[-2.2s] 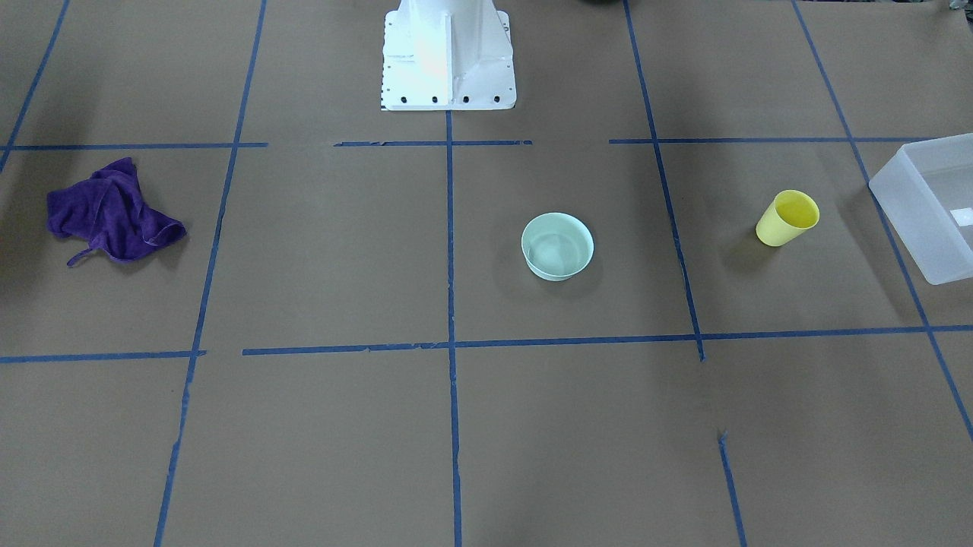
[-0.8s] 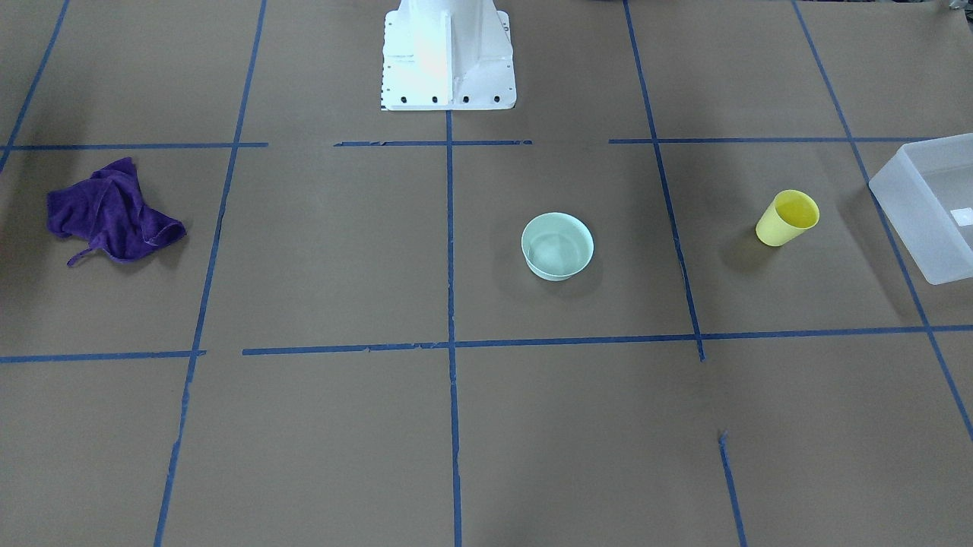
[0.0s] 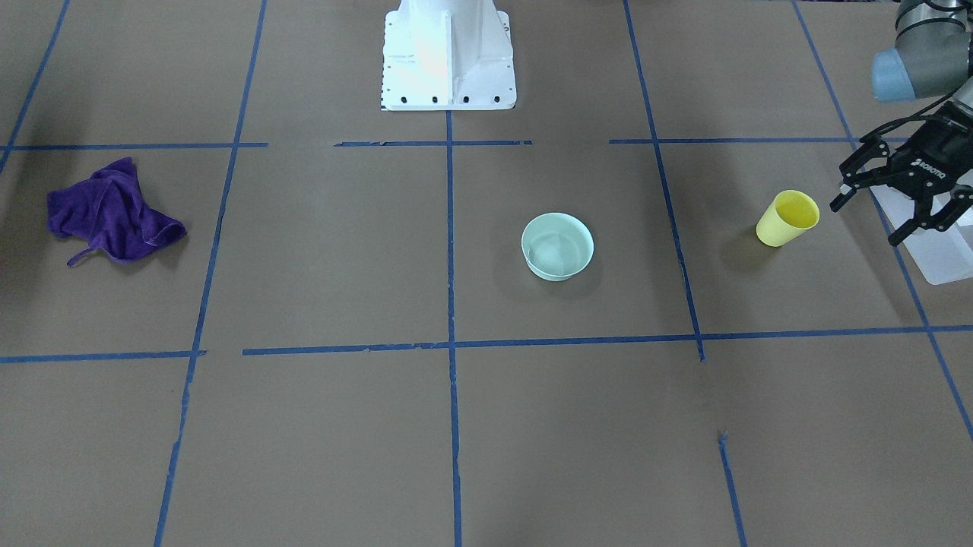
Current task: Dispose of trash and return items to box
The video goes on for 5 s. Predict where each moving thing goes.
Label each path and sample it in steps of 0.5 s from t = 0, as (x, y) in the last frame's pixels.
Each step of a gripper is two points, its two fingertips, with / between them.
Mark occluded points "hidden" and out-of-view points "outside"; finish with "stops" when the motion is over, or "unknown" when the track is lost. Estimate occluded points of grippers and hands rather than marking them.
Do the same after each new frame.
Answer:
yellow cup: (788, 217) (786, 217) (784, 216) (790, 209) (822, 186) (887, 184) (952, 182) (962, 178) (951, 174) (944, 177) (939, 182)
robot's left gripper: (889, 244)/(834, 213) (860, 239)/(808, 224) (826, 229)/(792, 219) (804, 221)/(802, 220) (851, 195)/(849, 194) (968, 180)/(966, 179) outside outside outside (963, 191)/(946, 180) outside/(937, 171)

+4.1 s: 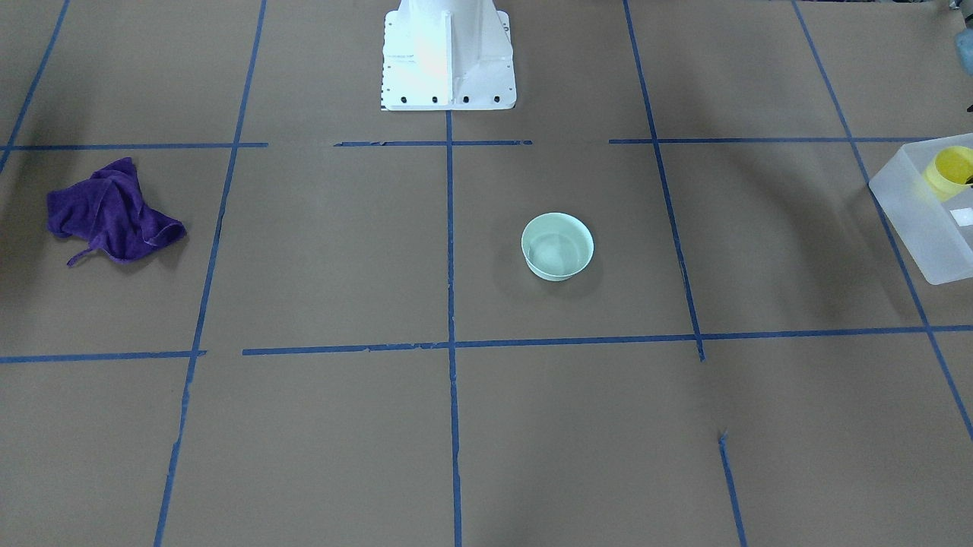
yellow cup: (949, 173) (943, 178) (938, 183) stops
purple cloth: (112, 213) (112, 213) (112, 213) (112, 213) (112, 213) (112, 213) (108, 215) (102, 218) (49, 205) hidden hidden
robot's left gripper: (970, 185)/(968, 184) (967, 193)/(943, 178) outside/(938, 174) outside/(945, 198) outside/(947, 204) outside/(948, 209) outside/(949, 212) stops
robot's right gripper: outside outside outside outside (66, 199)/(4, 220) (142, 209)/(85, 224) (143, 211)/(108, 220) (118, 215)/(116, 216) (1, 199)/outside outside outside

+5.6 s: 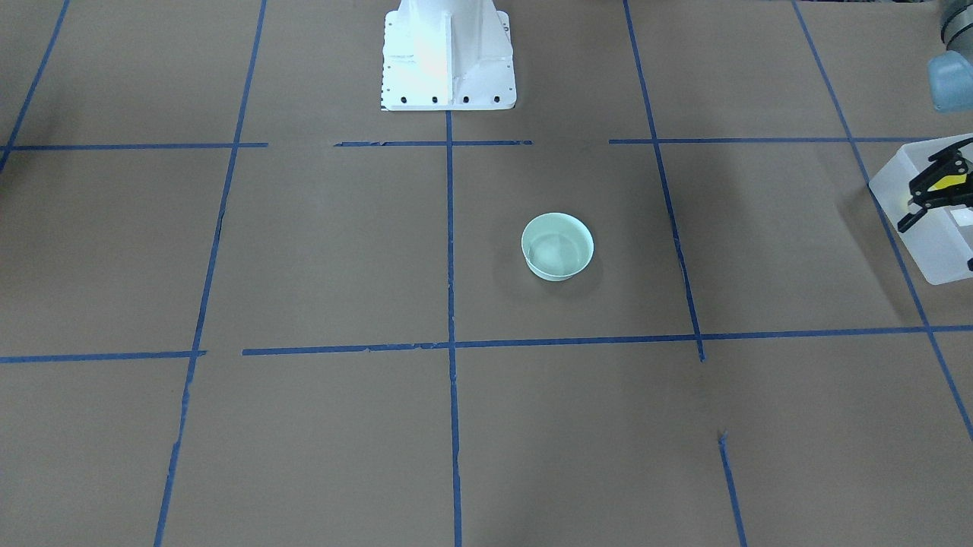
pale green bowl: (556, 246) (556, 246) (556, 246) (556, 246) (564, 238) (580, 231) (759, 223) (953, 211) hidden hidden hidden
robot's left gripper: (963, 267)/(899, 232) (791, 257)/(735, 230) (668, 241)/(618, 232) (618, 246)/(580, 247) (594, 247)/(584, 248) (616, 238)/(615, 238) (814, 245)/(812, 245) outside outside outside outside

